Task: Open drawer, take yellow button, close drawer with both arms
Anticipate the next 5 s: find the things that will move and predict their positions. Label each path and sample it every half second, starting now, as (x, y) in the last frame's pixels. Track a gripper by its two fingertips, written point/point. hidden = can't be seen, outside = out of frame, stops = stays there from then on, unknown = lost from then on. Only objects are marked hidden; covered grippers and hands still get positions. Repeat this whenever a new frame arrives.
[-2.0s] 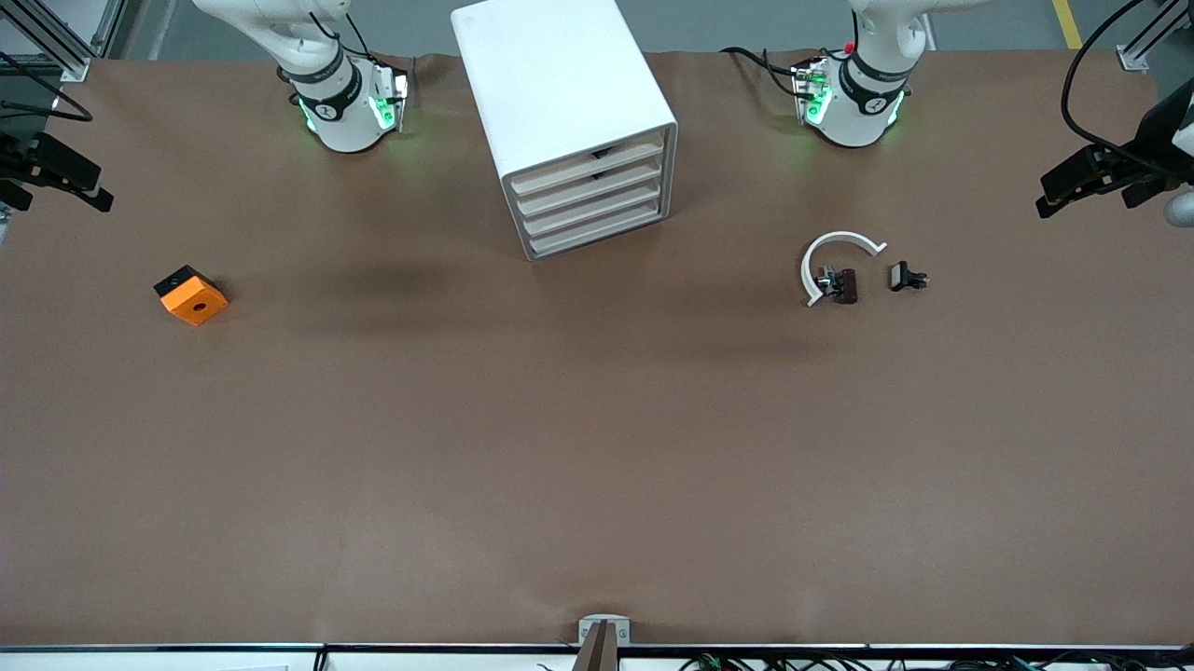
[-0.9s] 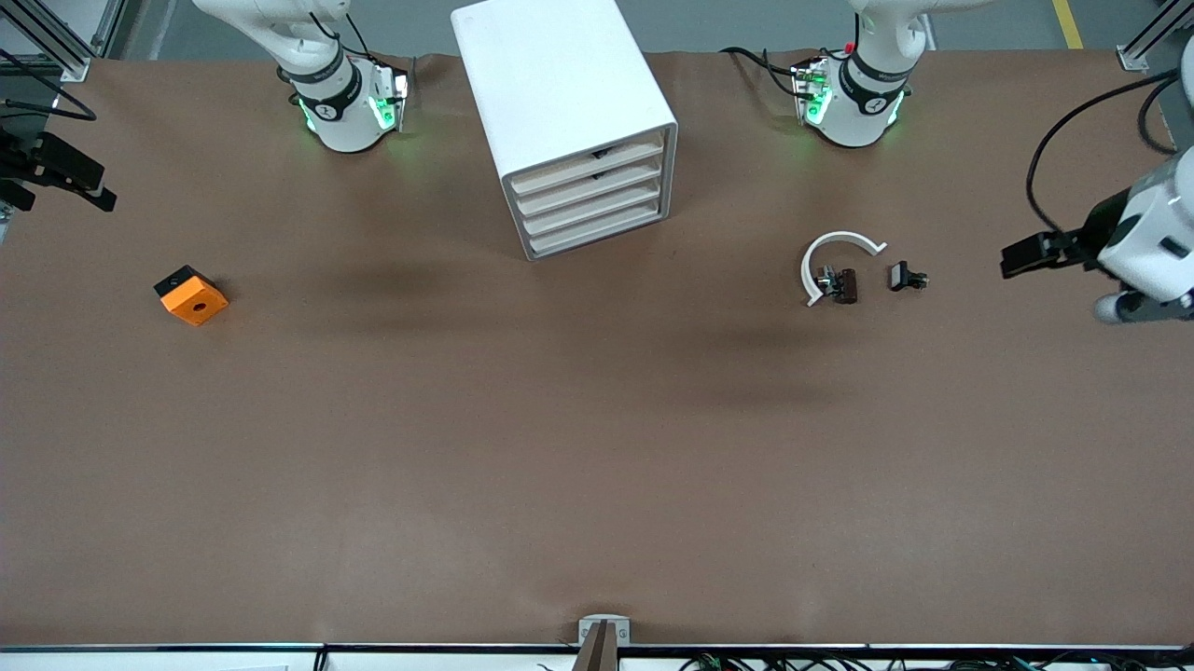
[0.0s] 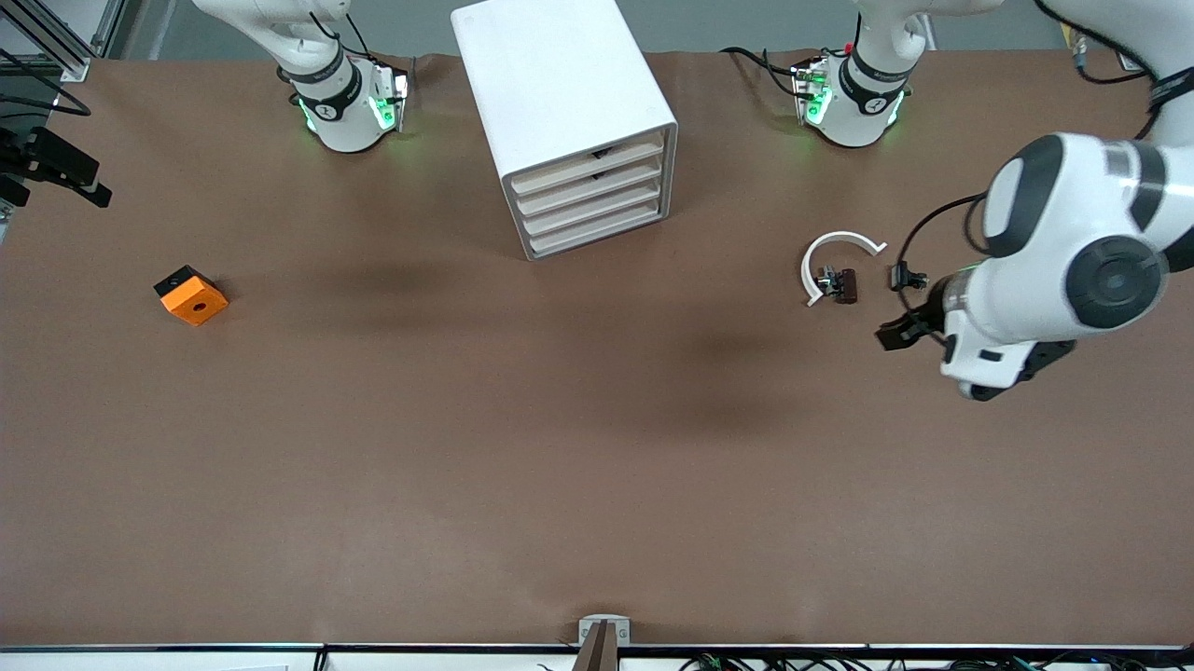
white drawer: (590, 158) (590, 158) (590, 158) (590, 158) (590, 158) (590, 158) (590, 158) (590, 158) (591, 162) (603, 193) (610, 208)
yellow-capped push button: hidden hidden hidden hidden hidden hidden hidden hidden hidden (636, 190) (648, 217)
robot's left gripper: (890, 328)/(945, 295) (815, 335)/(845, 283) (781, 294)/(788, 239) (701, 260)/(701, 216) (643, 215)/(640, 185) (621, 194)/(618, 170) (609, 180)/(606, 162) (601, 167)/(599, 157) (603, 173)/(602, 167) (631, 228)/(630, 222) (649, 258)/(646, 250)
robot's right gripper: (30, 201)/(106, 202) (70, 238)/(139, 239) (78, 257)/(145, 260) (77, 257)/(143, 260) (76, 256)/(142, 260) (73, 254)/(139, 259) (206, 230)/(264, 254) (316, 207)/(368, 241) (379, 193)/(430, 230) (397, 192)/(444, 231) (501, 170)/(543, 211)

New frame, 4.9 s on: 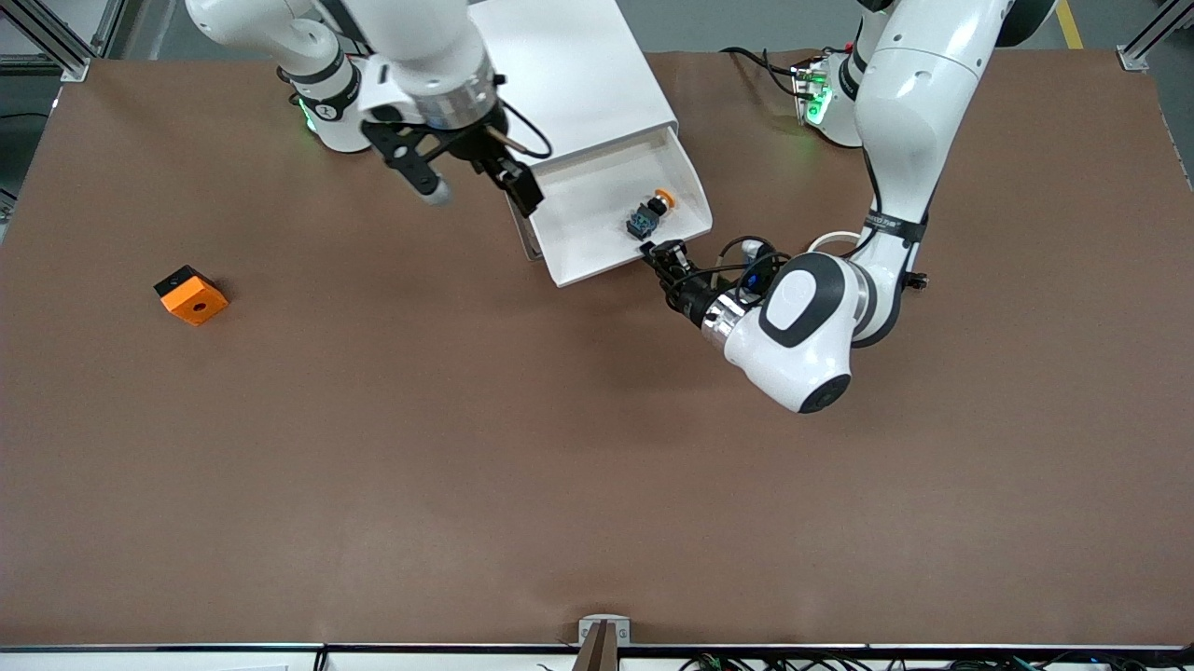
robot's left gripper: (645, 252)/(643, 246) (664, 286)/(657, 256) (741, 343)/(733, 289) (807, 364)/(813, 303) (841, 352)/(880, 300) (883, 321)/(938, 290) (889, 304)/(947, 284) (857, 301)/(913, 287) (840, 294)/(895, 281) (839, 287)/(894, 274) (814, 285)/(870, 273)
robot's right gripper: (484, 170)/(528, 211) (538, 183)/(579, 225) (572, 184)/(614, 224) (602, 204)/(646, 239) (610, 216)/(655, 248) (610, 223)/(656, 252) (613, 225)/(659, 254) (614, 224)/(661, 252) (617, 226)/(659, 252) (627, 236)/(647, 248) (627, 236)/(647, 248)

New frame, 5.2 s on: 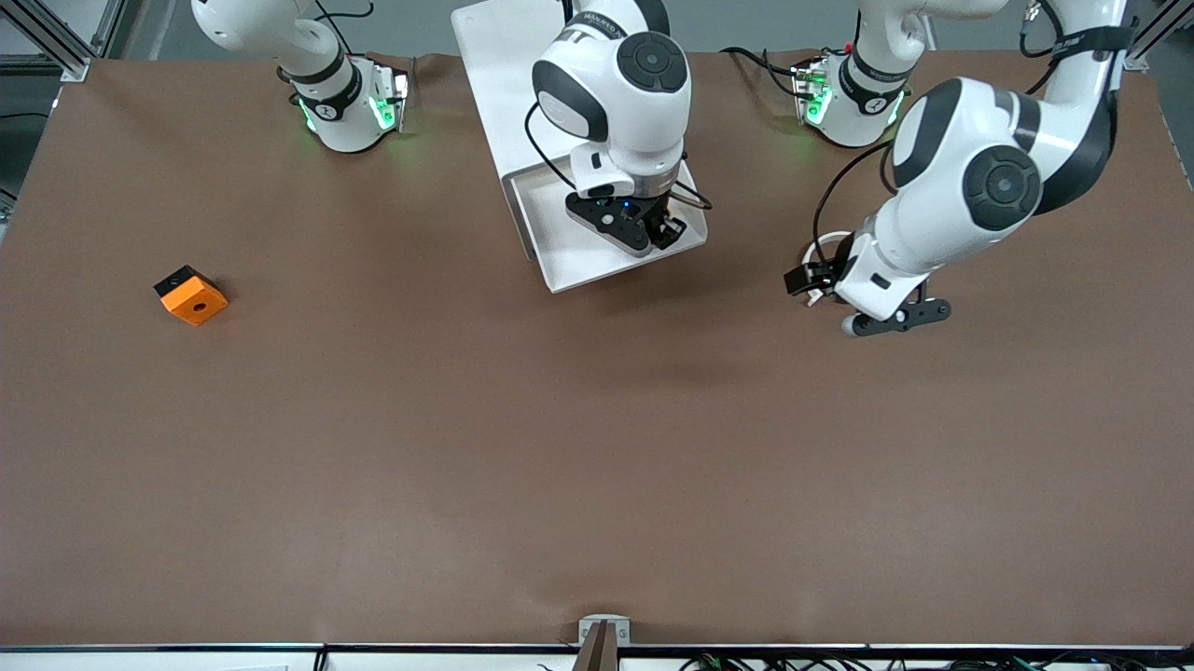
white drawer: (608, 211) (608, 211) (608, 211) (607, 208) (599, 191) (592, 168) (590, 158) stops
yellow-capped push button: (645, 226) (520, 257) (394, 288) (265, 344) (212, 381) (226, 389) (254, 382) stops
robot's left gripper: (794, 289)/(849, 277) (747, 312)/(798, 296) (681, 308)/(731, 287) (637, 290)/(684, 266) (610, 254)/(655, 227) (586, 216)/(627, 184) (579, 208)/(617, 174) (625, 273)/(662, 236) (715, 342)/(752, 299) (864, 368)/(903, 322) (979, 351)/(1036, 318)
robot's right gripper: (627, 235)/(647, 248) (562, 234)/(587, 245) (387, 295)/(416, 303) (249, 371)/(276, 376) (159, 406)/(183, 410) (218, 404)/(239, 408) (239, 397)/(259, 400) (242, 403)/(263, 403) (217, 400)/(264, 401) (145, 351)/(200, 353) (62, 265)/(129, 264)

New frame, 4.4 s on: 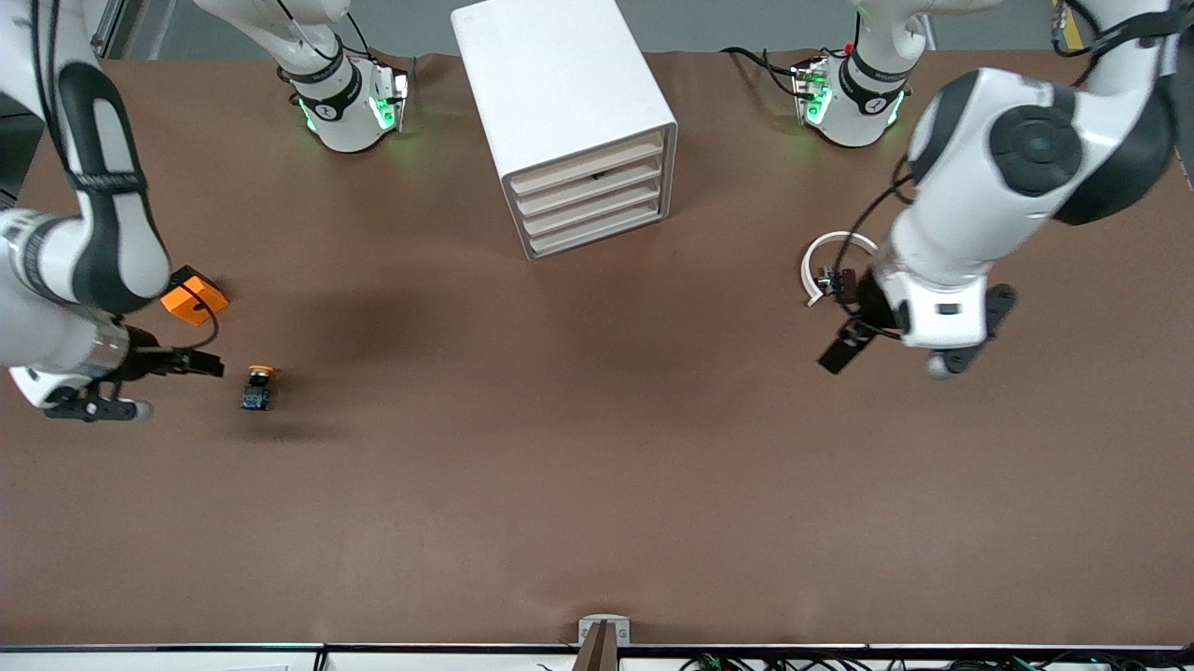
robot's left gripper: (830, 365)/(868, 320) (964, 357)/(1019, 322) (1017, 316)/(1083, 287) (1058, 242)/(1138, 223) (1027, 226)/(1105, 211) (1029, 221)/(1111, 215) (1034, 220)/(1113, 213) stops
robot's right gripper: (164, 368)/(217, 370) (73, 284)/(138, 284) (59, 243)/(129, 241) (55, 247)/(126, 245) (17, 246)/(93, 246) (19, 224)/(95, 236) outside/(76, 216) outside/(77, 203) (10, 184)/(86, 187) (11, 186)/(87, 189) (19, 188)/(96, 190)

